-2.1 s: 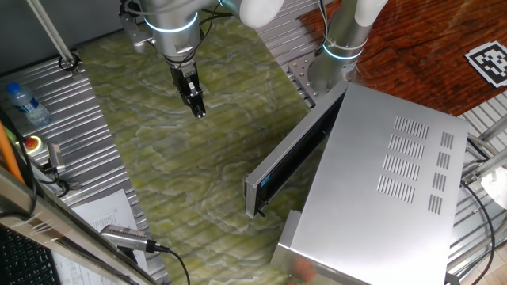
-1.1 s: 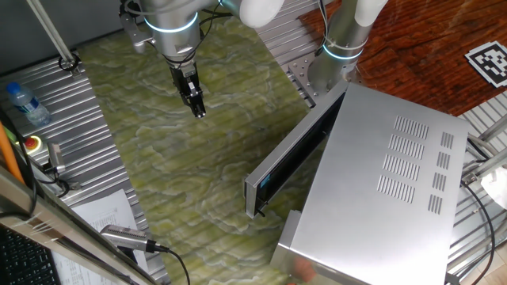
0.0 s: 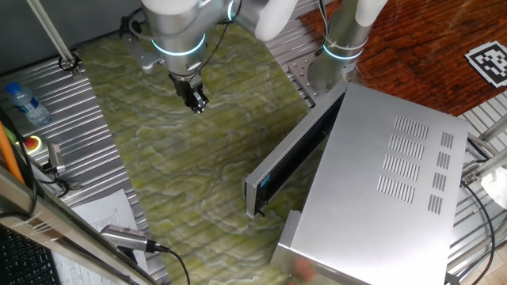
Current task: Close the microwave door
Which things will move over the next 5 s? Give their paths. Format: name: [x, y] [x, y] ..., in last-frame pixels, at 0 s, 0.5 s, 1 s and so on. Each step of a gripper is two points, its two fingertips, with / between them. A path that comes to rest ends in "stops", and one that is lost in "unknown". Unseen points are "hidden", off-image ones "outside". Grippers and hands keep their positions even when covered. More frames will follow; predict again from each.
gripper: [195, 110]/[187, 100] [191, 106]/[191, 106] [191, 109]/[191, 109] [191, 114]/[191, 114] [190, 116]/[190, 116] [188, 114]/[188, 114] [178, 106]/[178, 106] [169, 101]/[169, 101] [161, 104]/[161, 104] [160, 105]/[160, 105] [157, 107]/[157, 107]

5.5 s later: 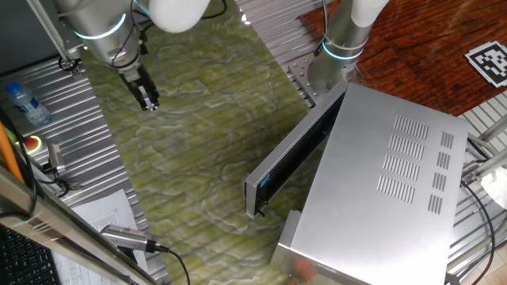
gripper: [156, 108]/[156, 108] [158, 107]/[158, 107] [158, 108]/[158, 108] [167, 117]/[167, 117] [180, 127]/[180, 127] [193, 134]/[193, 134] [199, 137]/[199, 137] [200, 139]/[200, 139] [203, 141]/[203, 141] [206, 144]/[206, 144] [208, 146]/[208, 146]

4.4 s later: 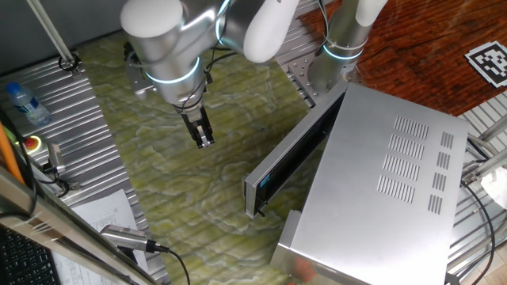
silver microwave door: [293, 154] [293, 154] [293, 154] [293, 154] [293, 154] [293, 154] [293, 154] [293, 154] [298, 157] [302, 159] [304, 160]
gripper: [206, 143]/[206, 143] [208, 146]/[208, 146] [209, 146]/[209, 146] [210, 147]/[210, 147] [209, 148]/[209, 148] [209, 148]/[209, 148] [223, 162]/[223, 162] [240, 171]/[240, 171] [250, 177]/[250, 177] [258, 185]/[258, 185] [258, 188]/[258, 188]

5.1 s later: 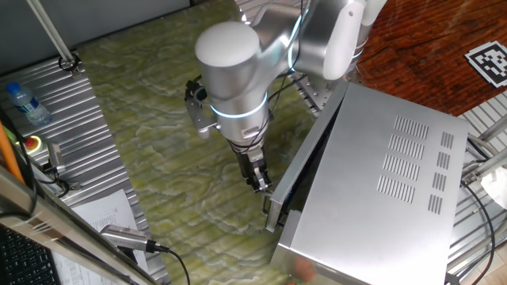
silver microwave door: [304, 161] [304, 161] [304, 161] [304, 161] [305, 161] [307, 162] [310, 163] stops
gripper: [258, 188]/[258, 188] [236, 173]/[236, 173] [236, 174]/[236, 174] [253, 181]/[253, 181] [265, 185]/[265, 185] [268, 191]/[268, 191] [271, 195]/[271, 195] [273, 197]/[273, 197] [274, 199]/[274, 199] [274, 199]/[274, 199] [270, 191]/[270, 191]

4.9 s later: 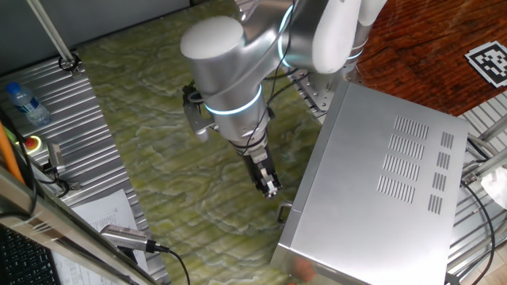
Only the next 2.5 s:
gripper: [271, 195]/[271, 195] [259, 173]/[259, 173] [230, 146]/[230, 146] [212, 132]/[212, 132] [212, 127]/[212, 127] [214, 126]/[214, 126]

